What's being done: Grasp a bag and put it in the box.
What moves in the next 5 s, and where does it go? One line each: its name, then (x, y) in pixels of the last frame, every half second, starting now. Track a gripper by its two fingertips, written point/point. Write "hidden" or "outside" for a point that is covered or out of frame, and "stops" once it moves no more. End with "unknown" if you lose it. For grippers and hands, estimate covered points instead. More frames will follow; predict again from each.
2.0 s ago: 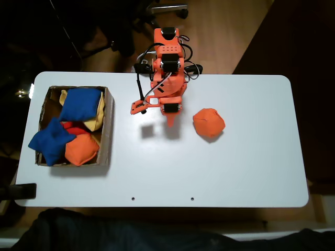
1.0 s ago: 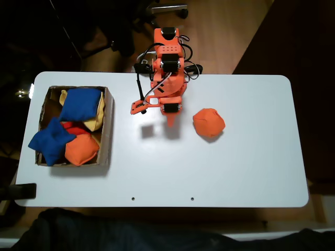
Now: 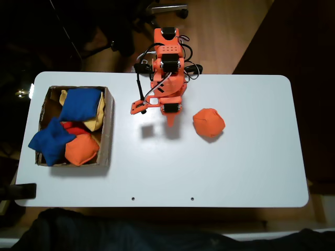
gripper: (171, 127)/(171, 127) (171, 127)/(171, 127) (171, 127)/(171, 127) (171, 127)/(171, 127) (170, 127)/(170, 127) (170, 127)/(170, 127) (167, 128)/(167, 128) (170, 132)/(170, 132) (174, 134)/(174, 134) (175, 132)/(175, 132) (178, 129)/(178, 129)

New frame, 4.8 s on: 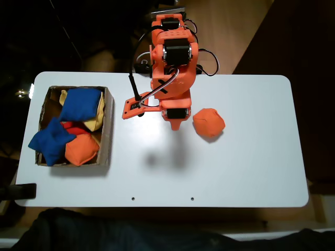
gripper: (176, 130)/(176, 130) (178, 131)/(178, 131) (194, 132)/(194, 132) (212, 129)/(212, 129) (230, 129)/(230, 129) (232, 120)/(232, 120) (220, 111)/(220, 111) (211, 109)/(211, 109) (209, 108)/(213, 111) (208, 109)/(221, 116) (208, 109)/(221, 116)

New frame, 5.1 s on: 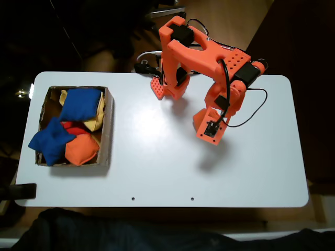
gripper: (208, 109)/(221, 116) (207, 110)/(226, 117) (205, 109)/(225, 118) (205, 108)/(225, 118) (205, 109)/(226, 115) (203, 107)/(227, 109) (201, 105)/(230, 109) (201, 105)/(230, 111) (199, 106)/(228, 112) (197, 106)/(224, 114) (196, 109)/(221, 118)

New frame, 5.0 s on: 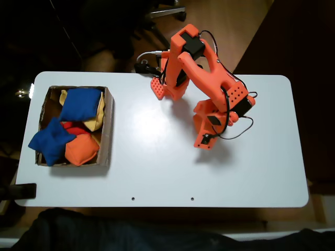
orange bean bag: (209, 123) (209, 123) (208, 123) (205, 123) (203, 124) (203, 124) (205, 127) (207, 130) (208, 136) (194, 142) (171, 147)
gripper: (196, 109)/(221, 118) (195, 112)/(220, 121) (195, 113)/(217, 122) (194, 114)/(212, 120) (194, 115)/(206, 120) (195, 116)/(203, 119) (197, 117)/(204, 120) (202, 119)/(209, 122) (205, 124)/(213, 128) (196, 134)/(203, 139) (177, 142)/(183, 148)

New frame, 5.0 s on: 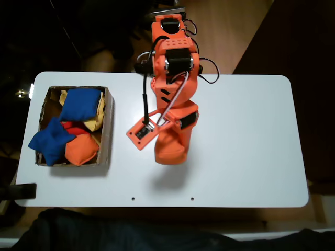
orange bean bag: (171, 147) (138, 138) (105, 126) (68, 108) (43, 96) (41, 96) (49, 97) (51, 99) (52, 101) (50, 109) (50, 109)
gripper: (177, 142)/(183, 148) (145, 139)/(147, 145) (116, 129)/(114, 135) (76, 113)/(69, 117) (51, 105)/(41, 108) (49, 104)/(39, 107) (57, 104)/(48, 108) (64, 107)/(55, 111) (62, 108)/(53, 113) (63, 107)/(52, 113) (65, 107)/(49, 117)

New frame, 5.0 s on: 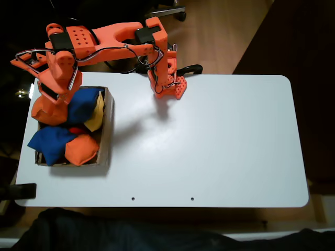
gripper: (65, 107)/(49, 117) (65, 107)/(44, 120) (70, 106)/(42, 126) (73, 110)/(44, 131) (95, 122)/(74, 142) (125, 136)/(116, 153) (145, 146)/(141, 160) (164, 147)/(163, 154) (173, 142)/(173, 143) (173, 139)/(173, 139) (172, 135)/(172, 135)

